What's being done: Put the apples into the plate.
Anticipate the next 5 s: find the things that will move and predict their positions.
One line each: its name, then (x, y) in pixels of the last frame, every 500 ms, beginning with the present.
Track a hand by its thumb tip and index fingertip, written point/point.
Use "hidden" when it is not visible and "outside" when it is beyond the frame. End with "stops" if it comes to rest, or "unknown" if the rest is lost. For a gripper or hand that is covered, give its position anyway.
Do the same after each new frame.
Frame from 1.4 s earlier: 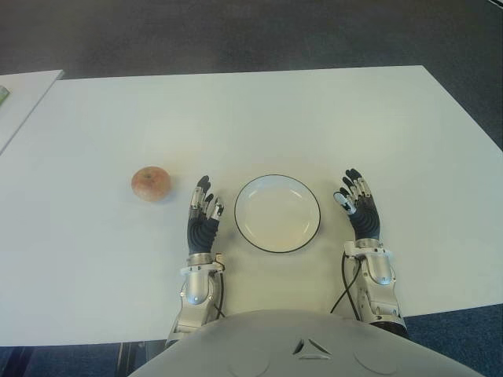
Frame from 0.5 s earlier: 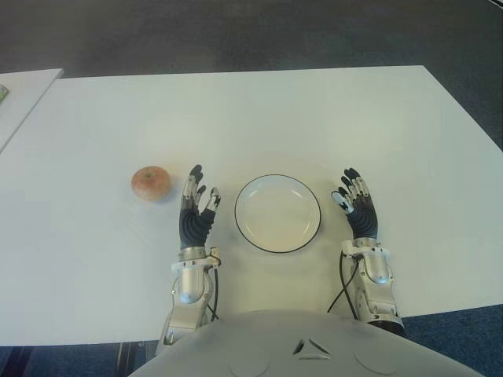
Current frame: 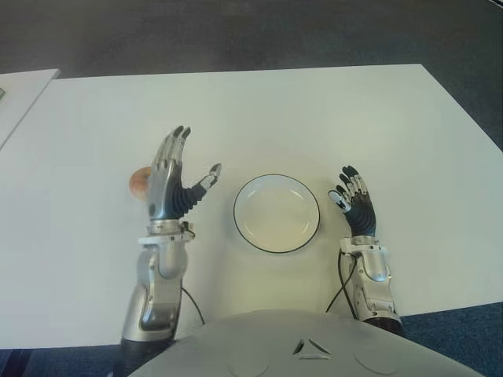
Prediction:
left robot hand: (219, 165)/(189, 128) (208, 167)/(184, 129) (196, 169)/(179, 130) (186, 172)/(174, 133) (179, 177)/(166, 142) (175, 178)/(162, 144) (174, 180)/(160, 147) (175, 184)/(161, 151) (179, 186)/(164, 154) (183, 188)/(167, 156) (183, 186)/(167, 155)
right robot hand: (329, 192)/(349, 167) (327, 190)/(347, 165) (324, 189)/(345, 163) (323, 187)/(343, 160) (325, 184)/(343, 158) (328, 182)/(344, 157) (329, 180)/(344, 156) stops

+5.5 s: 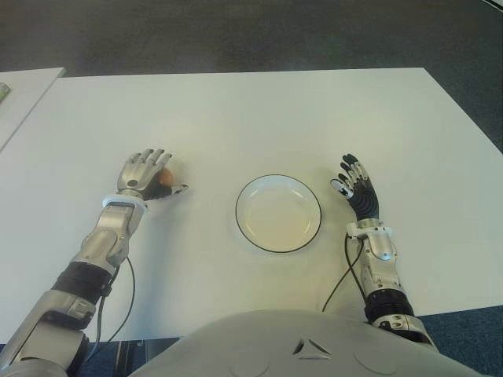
red-yellow apple: (153, 181) (153, 181) (154, 181) (153, 179) (152, 178) (151, 175) (153, 167) (155, 159) (163, 150) (185, 145) (226, 155)
left robot hand: (188, 187)/(171, 155) (188, 186)/(171, 154) (187, 192)/(171, 155) (185, 191)/(168, 156) (183, 190)/(165, 158) (182, 188)/(163, 157) (185, 181)/(165, 149) (187, 173)/(166, 141) (196, 166)/(175, 130) (218, 163)/(200, 122) (257, 176)/(242, 133)
right robot hand: (332, 181)/(348, 155) (334, 180)/(351, 154) (337, 178)/(354, 153) (339, 177)/(356, 152) (340, 175)/(358, 150) (342, 174)/(360, 149) (344, 173)/(363, 149) stops

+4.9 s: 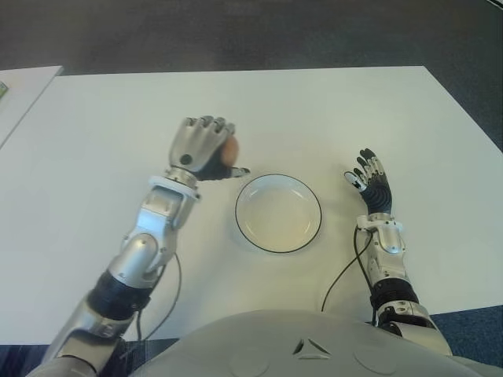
red-yellow apple: (219, 152) (258, 168) (270, 188) (272, 192) (274, 196) (275, 200) stops
left robot hand: (250, 171)/(233, 129) (285, 193)/(276, 148) (296, 212)/(289, 168) (297, 215)/(290, 173) (299, 219)/(291, 178) (299, 222)/(292, 182) (299, 224)/(292, 186) (299, 226)/(293, 188) (303, 226)/(296, 186) (303, 223)/(297, 179) (303, 221)/(298, 170)

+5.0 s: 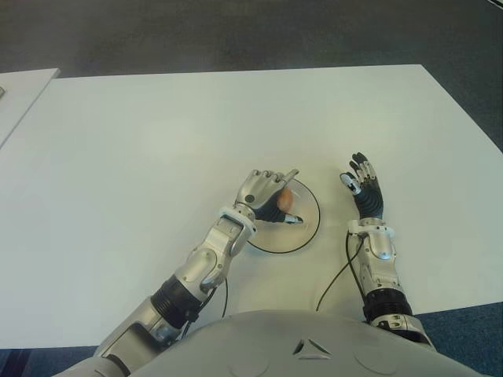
left robot hand: (303, 221)/(298, 170) (302, 223)/(298, 173) (303, 225)/(298, 175) (304, 226)/(299, 176) (307, 226)/(301, 177) (311, 226)/(304, 177) (313, 225)/(307, 175) (311, 222)/(304, 172) (278, 191)/(261, 152) (244, 183)/(220, 155) (231, 193)/(212, 172)
right robot hand: (341, 175)/(358, 153) (341, 176)/(358, 154) (340, 177)/(357, 155) (337, 178)/(355, 156) (334, 180)/(354, 157) (333, 181)/(354, 157) (332, 182)/(353, 157) (331, 183)/(352, 158) (331, 183)/(350, 158) (329, 185)/(348, 159) (328, 186)/(347, 160)

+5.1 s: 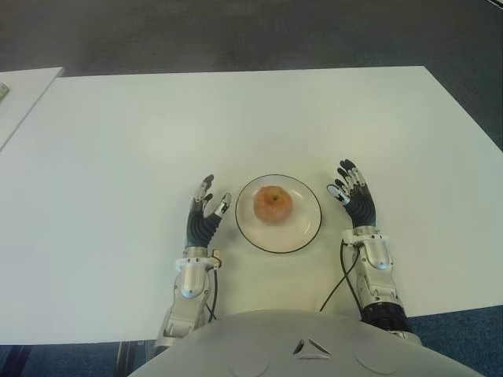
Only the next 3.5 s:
left robot hand: (229, 194)/(212, 175) (237, 201)/(224, 182) (240, 194)/(229, 173) (241, 190)/(231, 168) (239, 188)/(230, 167) (233, 186)/(226, 167) (233, 196)/(222, 177) (233, 201)/(219, 182)
right robot hand: (328, 186)/(347, 160) (329, 189)/(346, 162) (335, 191)/(349, 164) (342, 192)/(351, 165) (343, 189)/(348, 162) (338, 193)/(343, 164) (331, 197)/(334, 167) (327, 199)/(329, 169)

